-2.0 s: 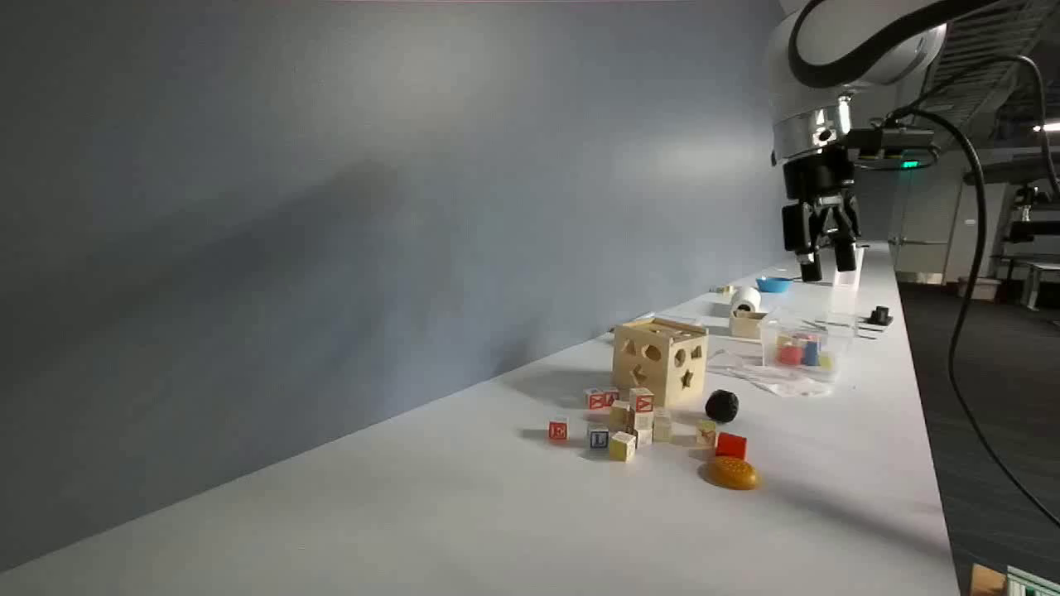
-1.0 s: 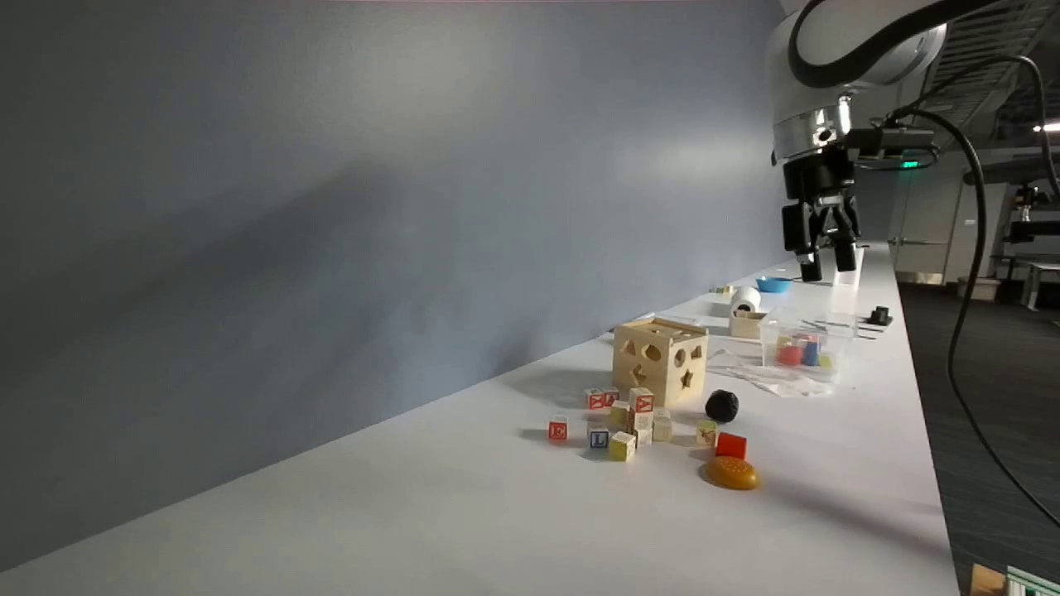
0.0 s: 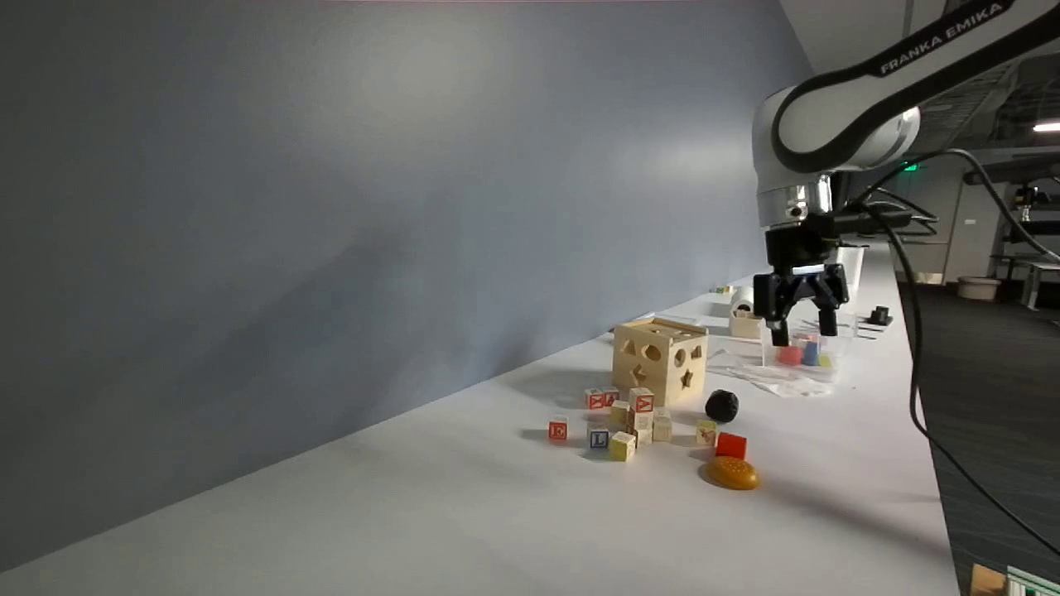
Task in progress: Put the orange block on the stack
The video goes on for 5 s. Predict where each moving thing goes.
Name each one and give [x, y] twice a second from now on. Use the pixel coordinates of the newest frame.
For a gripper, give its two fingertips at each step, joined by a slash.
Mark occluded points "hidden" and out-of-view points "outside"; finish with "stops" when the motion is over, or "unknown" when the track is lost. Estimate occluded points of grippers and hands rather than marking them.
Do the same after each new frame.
gripper: [827, 335]/[782, 345] [807, 377]/[749, 378] [803, 405]/[738, 401] [794, 407]/[730, 400] [787, 435]/[725, 423] [774, 444]/[715, 429] [764, 445]/[706, 429] [751, 445]/[713, 434] [736, 442]/[730, 440] [733, 434]/[731, 434] [748, 430]/[720, 423]

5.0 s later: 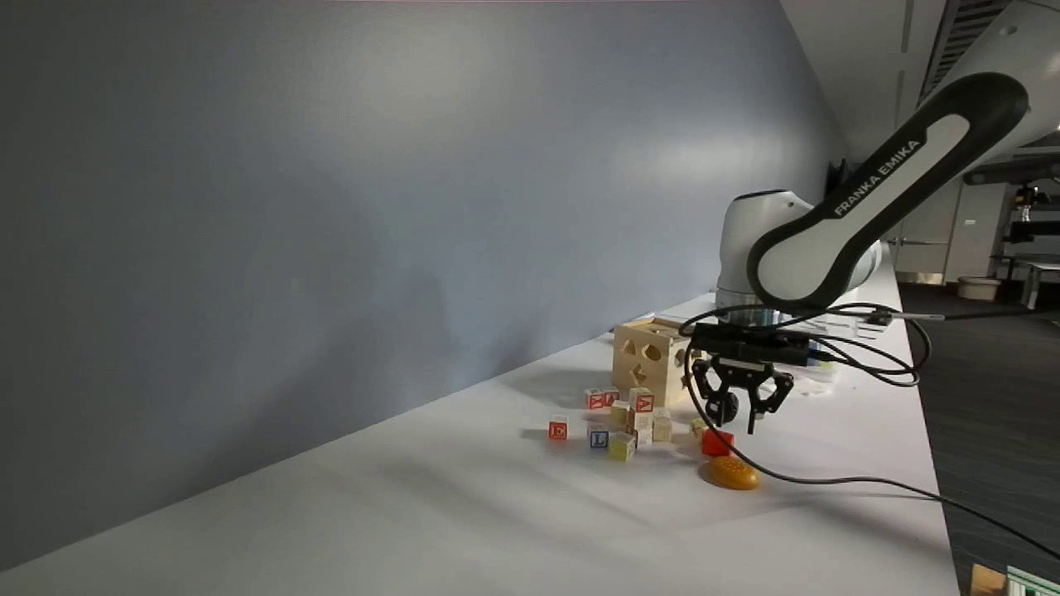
orange block: [717, 444] [717, 444] [717, 444] [720, 442] [724, 423] [703, 375] [682, 361] [666, 370] [650, 378] [645, 377] [641, 374]
gripper: [748, 430]/[720, 423] [752, 433]/[695, 419] [751, 447]/[693, 434] [735, 451]/[705, 444] [735, 433]/[707, 427] [716, 372]/[689, 370] [703, 360]/[677, 357] [691, 381]/[666, 380] [660, 382]/[636, 381] [650, 379]/[626, 377] [650, 377]/[627, 375]

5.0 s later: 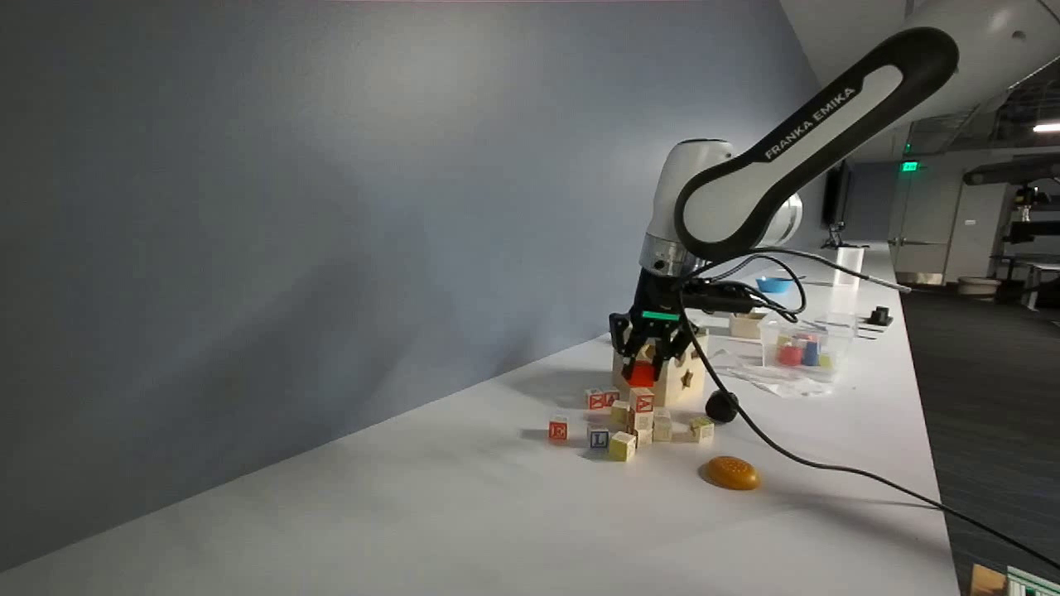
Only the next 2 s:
gripper: [650, 377]/[627, 375] [656, 379]/[632, 378] [669, 376]/[625, 375] [670, 368]/[619, 368] [689, 326]/[647, 325]

